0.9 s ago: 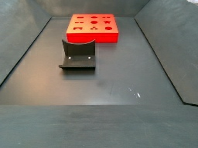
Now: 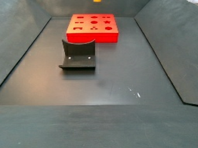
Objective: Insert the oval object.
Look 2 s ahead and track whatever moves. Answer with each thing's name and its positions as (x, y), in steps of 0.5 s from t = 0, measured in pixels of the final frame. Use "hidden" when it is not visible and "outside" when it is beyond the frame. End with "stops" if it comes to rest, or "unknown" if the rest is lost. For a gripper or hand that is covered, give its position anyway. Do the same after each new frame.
yellow oval peg: (97, 1) (92, 3) (93, 7) (93, 8) (94, 9)

